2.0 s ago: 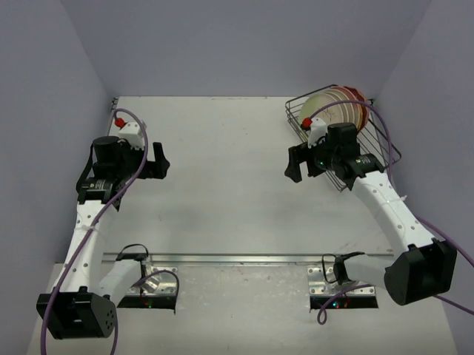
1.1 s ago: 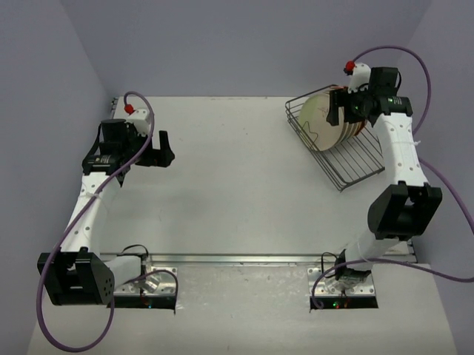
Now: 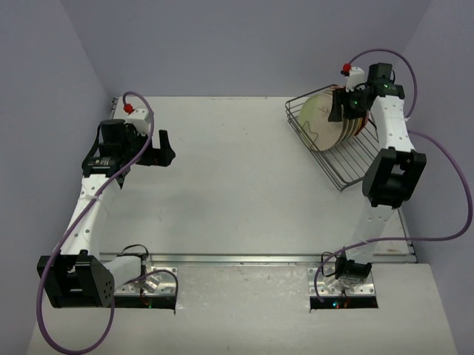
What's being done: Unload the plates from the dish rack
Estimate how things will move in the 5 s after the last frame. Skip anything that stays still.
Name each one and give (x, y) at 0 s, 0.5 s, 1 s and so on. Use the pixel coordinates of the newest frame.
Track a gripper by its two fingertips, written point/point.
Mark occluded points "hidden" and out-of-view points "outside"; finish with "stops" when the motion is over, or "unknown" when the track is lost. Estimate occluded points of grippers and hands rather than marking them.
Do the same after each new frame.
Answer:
green and cream plate: (321, 122) (321, 122) (321, 122) (323, 115) (327, 83) (250, 153) (238, 156) (220, 147) (176, 129) (161, 129) (156, 127)
robot's left gripper: (150, 150)/(174, 155) (151, 150)/(175, 155) (151, 150)/(175, 155) (151, 151)/(175, 155) (163, 144)/(184, 150) (205, 152)/(215, 160) (213, 164)/(213, 164) (194, 155)/(194, 155) (150, 133)/(150, 132) (146, 138)/(147, 137) (134, 141)/(136, 138)
robot's right gripper: (330, 119)/(343, 117) (327, 123)/(337, 121) (330, 124)/(331, 124) (335, 119)/(337, 118) (339, 86)/(341, 85) (261, 150)/(261, 150) (253, 147)/(253, 147) (243, 144)/(251, 142) (256, 134)/(269, 135) (266, 136)/(281, 131) (266, 136)/(283, 133)

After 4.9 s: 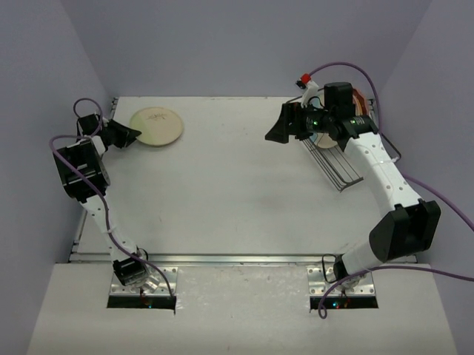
blue and cream plate: (327, 120) (327, 120) (327, 120) (326, 120) (326, 120) (325, 121) (324, 121) (330, 118) (294, 126) (250, 154) (245, 156)
robot's left gripper: (138, 135)/(139, 134) (124, 143)/(132, 135) (158, 123)/(172, 125) (164, 132)/(178, 137) (164, 134)/(179, 139) (165, 135)/(180, 140) (163, 134)/(183, 140) (164, 129)/(186, 135) (189, 127)/(203, 135) (224, 149)/(231, 155) (226, 162)/(226, 163)
robot's right gripper: (266, 136)/(283, 132) (269, 136)/(287, 132) (311, 126)/(333, 124) (325, 122)/(347, 117) (326, 121)/(347, 117) (322, 119)/(332, 118) (327, 118)/(329, 118) (338, 98)/(341, 98) (308, 101)/(310, 101) (254, 137)/(255, 136) (253, 137)/(259, 134)

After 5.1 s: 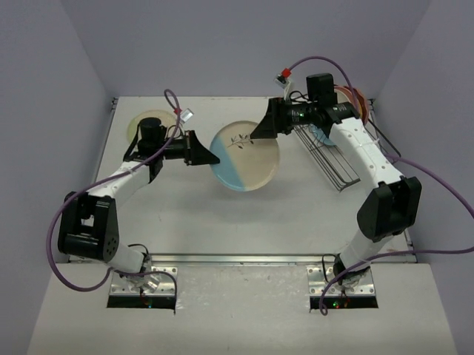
blue and cream plate: (244, 156) (160, 133) (148, 129) (148, 129) (150, 132) stops
robot's left gripper: (218, 159)/(219, 159) (139, 138)/(140, 137) (133, 137)/(134, 136) (132, 141)/(136, 135) (133, 144)/(145, 134) (132, 142)/(149, 135) (120, 124)/(144, 123) (154, 133)/(177, 138) (158, 135)/(181, 139) stops
robot's right gripper: (252, 136)/(261, 133) (261, 132)/(276, 131) (261, 135)/(276, 134) (262, 136)/(276, 135) (262, 137)/(277, 136) (266, 138)/(283, 135) (307, 119)/(325, 116) (334, 116)/(350, 113) (336, 114)/(352, 111) (341, 110)/(356, 108) (337, 115)/(349, 113)

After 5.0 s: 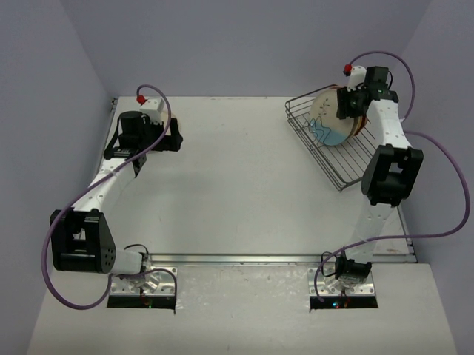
blue and cream plate: (332, 118) (329, 118) (333, 117) (318, 99) (258, 146) (256, 146) (215, 135) (163, 131) (148, 127) stops
robot's left gripper: (160, 134)/(182, 139) (161, 136)/(183, 140) (159, 128)/(183, 134) (179, 120)/(197, 127) (214, 139)/(225, 147) (231, 161)/(231, 161) (194, 150)/(195, 150) (148, 139)/(148, 138) (133, 134)/(133, 133) (135, 141)/(136, 139) (131, 145)/(143, 137)
robot's right gripper: (337, 115)/(349, 113) (335, 117)/(336, 116) (338, 112)/(340, 112) (334, 87)/(336, 86) (271, 132)/(272, 132) (267, 132)/(267, 131) (262, 132)/(270, 130) (262, 133)/(273, 131) (262, 135)/(273, 133) (262, 137)/(274, 135) (264, 139)/(278, 136)

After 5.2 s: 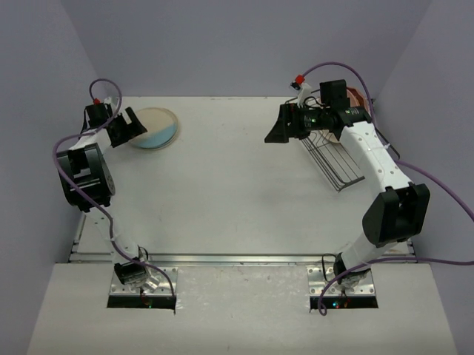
pink and cream plate: (337, 115) (337, 115) (337, 115) (337, 115) (337, 115) (337, 115) (335, 115) (335, 115) (336, 116) (337, 111) (310, 110)
robot's left gripper: (130, 138)/(147, 131) (115, 133)/(139, 129) (138, 126)/(162, 131) (189, 136)/(208, 148) (188, 136)/(208, 148) (189, 137)/(209, 148) (190, 137)/(210, 149) (191, 138)/(211, 148) (192, 137)/(212, 148) (191, 137)/(212, 147) (194, 129)/(214, 139)
robot's right gripper: (266, 140)/(280, 136) (273, 141)/(290, 136) (311, 126)/(332, 124) (341, 107)/(362, 104) (340, 112)/(360, 109) (343, 109)/(356, 106) (343, 108)/(354, 106) (337, 114)/(346, 112) (336, 119)/(340, 119) (342, 119)/(344, 119) (330, 93)/(332, 92)

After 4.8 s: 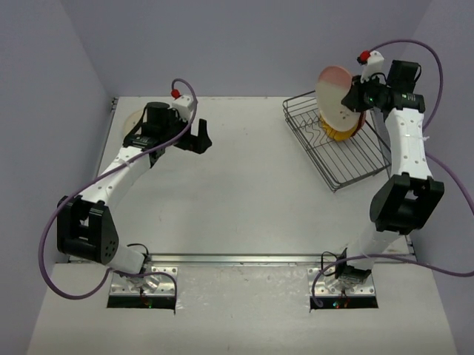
pink and cream plate: (338, 98) (261, 132) (250, 145) (203, 144) (146, 126) (143, 126) (145, 126) (149, 126) stops
robot's left gripper: (190, 133)/(211, 143) (212, 130)/(225, 140) (222, 154)/(223, 155) (184, 141)/(185, 141) (127, 126)/(127, 124) (125, 127)/(126, 126) (128, 128)/(128, 127) (132, 134)/(137, 127) (127, 133)/(146, 124) (114, 132)/(137, 126) (170, 116)/(195, 125)
robot's right gripper: (343, 101)/(344, 100) (266, 139)/(267, 138) (254, 150)/(255, 149) (250, 152)/(258, 142) (255, 162)/(268, 152) (256, 163)/(269, 153) (256, 164)/(269, 154) (257, 165)/(270, 155) (258, 165)/(271, 156) (261, 163)/(277, 153) (325, 115)/(340, 112)

